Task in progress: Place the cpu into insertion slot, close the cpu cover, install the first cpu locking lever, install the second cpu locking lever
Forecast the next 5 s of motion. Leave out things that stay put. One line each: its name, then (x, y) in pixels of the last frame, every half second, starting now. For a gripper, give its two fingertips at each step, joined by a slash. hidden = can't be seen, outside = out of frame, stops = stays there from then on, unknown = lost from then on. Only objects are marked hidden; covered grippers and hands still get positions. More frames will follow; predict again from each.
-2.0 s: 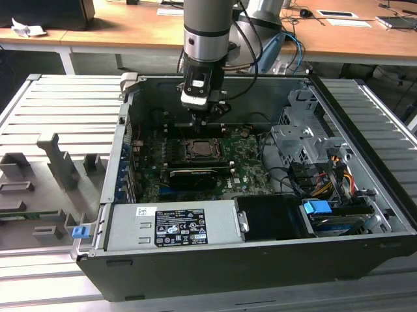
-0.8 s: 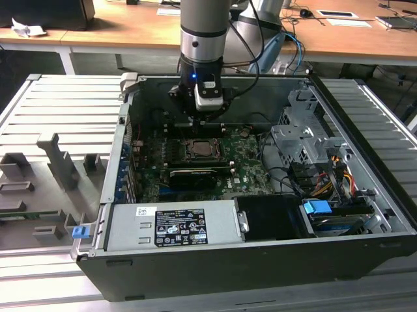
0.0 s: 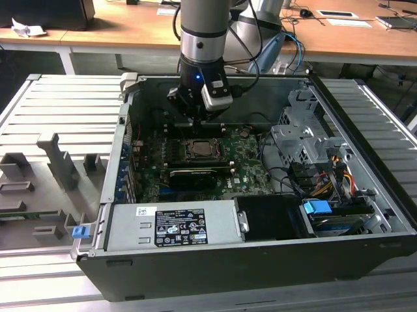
gripper: (197, 133)/(197, 133) (197, 133)/(196, 133) (196, 133)/(195, 133) (191, 134)/(191, 134) (191, 134)/(190, 134) (190, 133)/(190, 133) (190, 133)/(190, 133) (189, 133)/(188, 133) stops

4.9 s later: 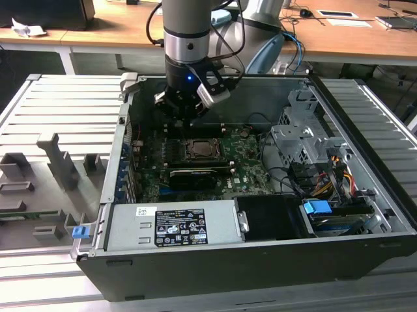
gripper: (186, 133)/(186, 133) (179, 134)/(179, 134) (172, 132)/(172, 132) (171, 128)/(170, 128) (170, 125)/(170, 125) (170, 124)/(170, 124) (172, 124)/(172, 124) (176, 123)/(175, 123) stops

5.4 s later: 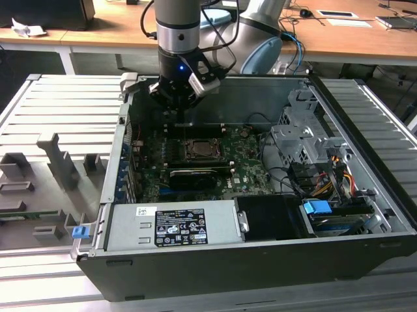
metal cpu locking lever: (184, 130) (185, 130) (185, 130) (186, 130) (187, 129) (191, 131) (196, 132) stops
gripper: (180, 123)/(179, 123) (181, 123)/(180, 123) (181, 123)/(181, 123) (182, 123)/(182, 123) (183, 124)/(183, 124) (185, 124)/(184, 124) (186, 124)/(185, 124) (187, 124)/(187, 124) (188, 124)/(188, 124) (190, 125)/(190, 125) (191, 127)/(191, 127)

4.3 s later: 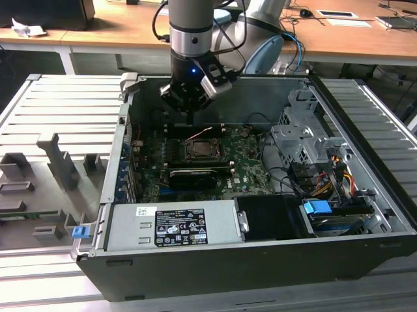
gripper: (189, 125)/(189, 125) (190, 126)/(190, 126) (192, 127)/(192, 127) (196, 130)/(196, 130) (198, 132)/(198, 132) (200, 132)/(200, 132) (202, 132)/(202, 132) (204, 133)/(204, 133) (206, 135)/(206, 135) stops

